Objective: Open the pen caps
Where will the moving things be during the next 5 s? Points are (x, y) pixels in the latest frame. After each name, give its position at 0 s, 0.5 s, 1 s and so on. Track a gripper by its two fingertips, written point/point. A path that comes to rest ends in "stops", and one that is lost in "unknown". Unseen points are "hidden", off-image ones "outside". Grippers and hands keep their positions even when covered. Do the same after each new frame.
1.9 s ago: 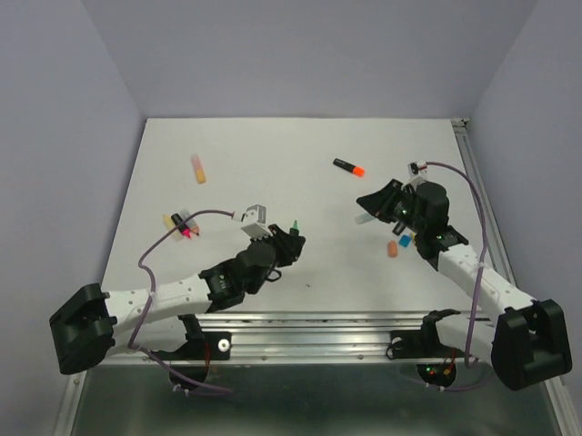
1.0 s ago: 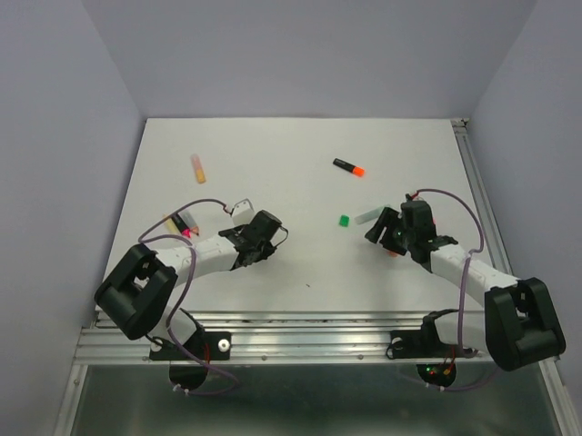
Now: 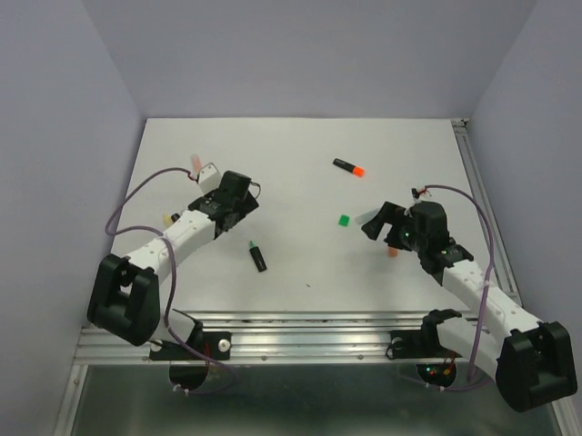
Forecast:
pastel orange highlighter: (197, 167) (197, 167) (197, 167) (199, 166) (205, 180) (257, 200) (297, 213) (307, 220) (306, 221) (306, 222) hidden
pastel orange cap: hidden (200, 176) (200, 176) (203, 175) (210, 189) (260, 208) (301, 222) (313, 229) (312, 229) (312, 230) hidden
robot's left gripper: (223, 221)/(248, 205) (194, 165)/(216, 152) (183, 176)/(206, 165) (194, 166)/(202, 163) (199, 178)/(204, 175) (263, 188)/(269, 185) (304, 206)/(309, 202) (305, 218)/(310, 214) (305, 219)/(311, 215) (303, 219)/(309, 215) (285, 196)/(290, 191)
robot's right gripper: (361, 227)/(384, 234) (361, 231)/(385, 238) (361, 233)/(384, 239) (361, 232)/(385, 239) (358, 231)/(380, 239) (340, 242)/(352, 245) (315, 257)/(328, 256) (300, 241)/(315, 238) (296, 242)/(306, 240) (300, 242)/(304, 242) (295, 276)/(298, 277)

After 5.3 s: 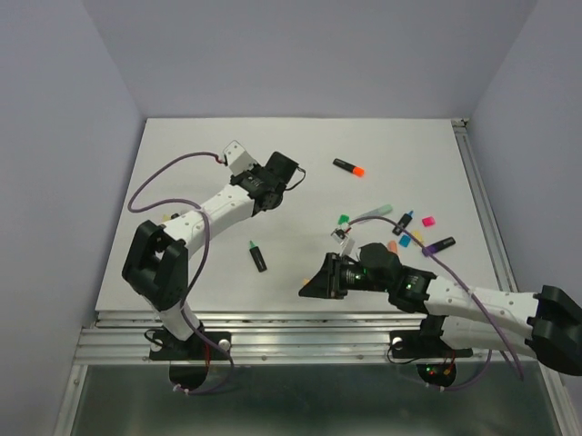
pastel orange cap: (307, 282) (332, 260) hidden hidden (369, 241) stops
pastel green highlighter: (370, 215) (370, 215) (370, 215) (370, 215) (370, 215) (370, 215) (370, 215) (370, 215) (371, 215) (372, 210) (349, 213)
robot's left gripper: (255, 186)/(260, 181) (230, 210)/(236, 206) (226, 221)/(232, 217) (226, 232)/(232, 229) (223, 228)/(242, 219) (237, 219)/(264, 209) (240, 221)/(266, 213) (240, 222)/(266, 214) (239, 221)/(266, 213) (255, 221)/(279, 218) (305, 231)/(327, 235)
robot's right gripper: (298, 294)/(301, 295) (351, 257)/(357, 258) (368, 247)/(374, 248) (365, 243)/(386, 248) (362, 224)/(392, 233) (366, 208)/(393, 222) (372, 195)/(393, 208) (373, 202)/(391, 215) (378, 206)/(385, 210) (379, 193)/(385, 198) (331, 208)/(336, 210)

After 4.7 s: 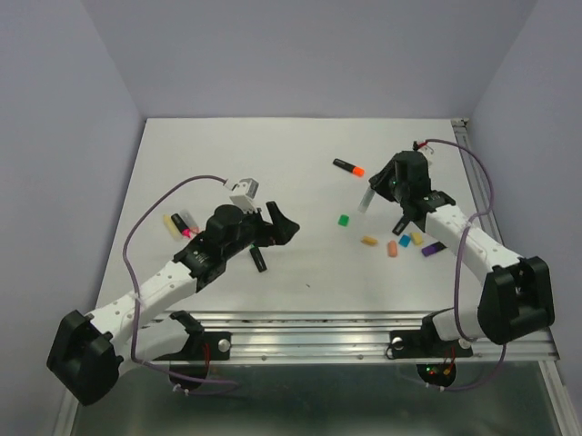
pastel green highlighter: (367, 198) (336, 223) (319, 229) (314, 255) (296, 260) (278, 244) stops
pastel green cap: hidden (326, 210) (321, 206) (323, 174) hidden hidden hidden hidden (383, 232) stops
robot's left gripper: (273, 224)/(297, 224) (312, 230)/(335, 234) (326, 225)/(327, 225) (312, 238)/(315, 238) (298, 273)/(301, 273) (273, 237)/(277, 236) (261, 239)/(281, 234) (266, 222)/(294, 216) (266, 234)/(292, 231) stops
robot's right gripper: (371, 180)/(377, 183) (323, 208)/(328, 209) (316, 209)/(320, 210) (304, 195)/(310, 196) (341, 162)/(347, 164) (371, 233)/(378, 235) (373, 235)/(387, 241) (347, 206)/(376, 207) (343, 171)/(366, 158) (343, 178)/(363, 166) (347, 181)/(355, 177)

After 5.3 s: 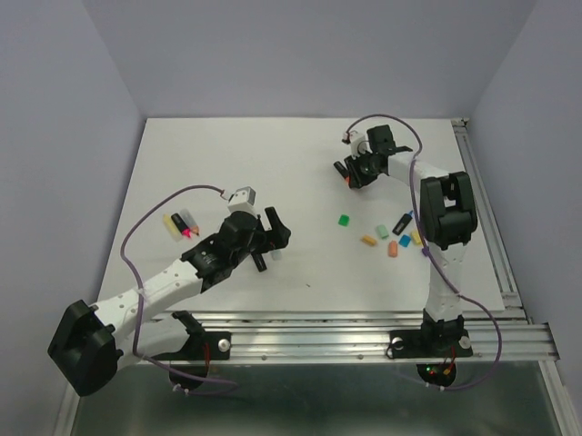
black highlighter with orange tip: (343, 172) (321, 192) (299, 225) (298, 232) (290, 221) (252, 202) (259, 233) (263, 239) stops
bright orange cap: (349, 181) (327, 202) (305, 235) (305, 242) (304, 255) (322, 292) (346, 253) hidden (372, 255) stops
robot's left gripper: (262, 236)/(289, 231) (269, 226)/(293, 217) (286, 226)/(307, 217) (302, 222)/(304, 221) (291, 210)/(294, 209) (250, 180)/(253, 178) (255, 227)/(259, 225) (242, 232)/(262, 223) (234, 217)/(259, 205) (228, 235)/(253, 222) (225, 233)/(250, 220)
robot's right gripper: (348, 186)/(353, 182) (314, 218)/(320, 215) (301, 242)/(305, 240) (302, 252)/(306, 250) (298, 268)/(303, 265) (310, 300)/(316, 297) (359, 255)/(367, 256) (363, 251)/(387, 255) (379, 214)/(408, 226) (391, 212)/(415, 224) (397, 219)/(407, 225)

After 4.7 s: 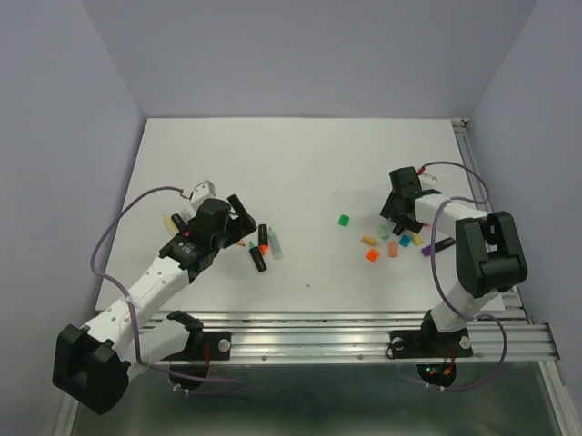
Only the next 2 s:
black highlighter with blue tip: (403, 223) (399, 221) (346, 231) (304, 239) (304, 239)
robot's left gripper: (227, 234)/(252, 220) (224, 235)/(249, 221) (223, 239)/(247, 225) (222, 240)/(247, 226) (214, 240)/(239, 224)
robot's right gripper: (391, 216)/(411, 227) (397, 218)/(404, 221) (314, 220)/(322, 220) (284, 239)/(308, 233) (336, 216)/(367, 219)

